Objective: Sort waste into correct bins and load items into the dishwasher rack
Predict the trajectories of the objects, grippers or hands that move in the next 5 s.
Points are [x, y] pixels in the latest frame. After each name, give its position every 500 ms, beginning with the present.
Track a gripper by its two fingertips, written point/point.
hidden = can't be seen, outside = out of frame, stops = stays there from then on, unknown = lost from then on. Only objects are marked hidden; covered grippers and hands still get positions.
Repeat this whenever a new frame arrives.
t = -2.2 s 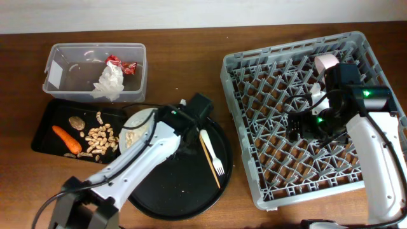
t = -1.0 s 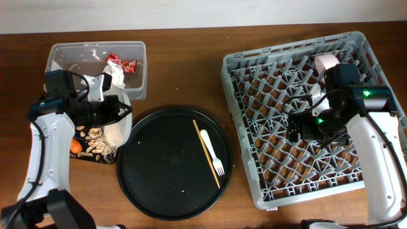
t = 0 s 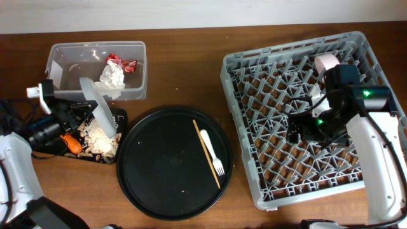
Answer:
white plate: [99, 107] [160, 143] [171, 154] [168, 152] [181, 134] [254, 53] hidden hidden [292, 74] stops
white plastic fork: [212, 153] [212, 153] [212, 153] [212, 153] [212, 152] [211, 148] [211, 148] [211, 148] [212, 147] [216, 144] [219, 144]
wooden chopstick: [207, 154] [207, 154] [207, 154] [207, 154] [207, 153] [206, 149] [206, 149] [206, 149] [207, 148] [208, 146] [197, 155]
robot's left gripper: [96, 103]/[96, 103] [181, 144]/[181, 144] [178, 154]/[193, 160] [74, 148]/[106, 131] stops
robot's right gripper: [288, 138]/[321, 142] [288, 138]/[321, 142] [288, 139]/[321, 142] [182, 164]/[209, 155] [190, 159]/[192, 159] [331, 50]/[331, 50] [333, 72]/[333, 72] [253, 103]/[277, 99] [214, 161]/[228, 153] [219, 156]/[225, 153] [220, 156]/[228, 151]

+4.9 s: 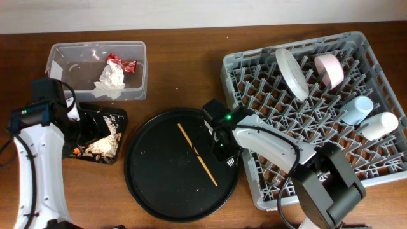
white plastic fork: [219, 144] [220, 144] [221, 145] [227, 137] [258, 107] [263, 118] hidden [261, 130] stops
wooden chopstick: [198, 155] [196, 156] [195, 156] [195, 156] [195, 156] [195, 156] [195, 156] [195, 156] [196, 156] [197, 156] [223, 145]
robot's right gripper: [222, 156]/[227, 154] [224, 156]/[234, 151] [224, 160]/[235, 155] [224, 157]/[231, 154] [270, 124]/[277, 122] [266, 130]/[274, 128] [272, 129]/[280, 128] [259, 131]/[274, 129] [186, 155]/[199, 146] [191, 155]/[194, 153] [240, 118]/[240, 117]

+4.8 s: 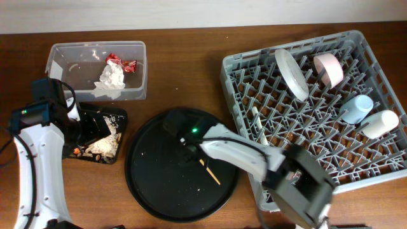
wooden chopstick: [197, 156] [261, 130] [269, 128] stops
robot's left gripper: [77, 148]/[108, 132] [77, 148]/[108, 132] [84, 142]/[115, 128] [119, 138]/[152, 140] [96, 154]/[135, 155] [96, 155]/[135, 156] [96, 155]/[135, 156] [96, 155]/[135, 156] [104, 140]/[141, 143] [113, 142]/[147, 148] [113, 142]/[147, 148]
robot's right gripper: [194, 152]/[194, 152] [273, 117]/[274, 116] [263, 112]/[280, 109] [289, 121]/[321, 122] [291, 146]/[325, 144] [288, 139]/[326, 130] [281, 142]/[315, 134] stops

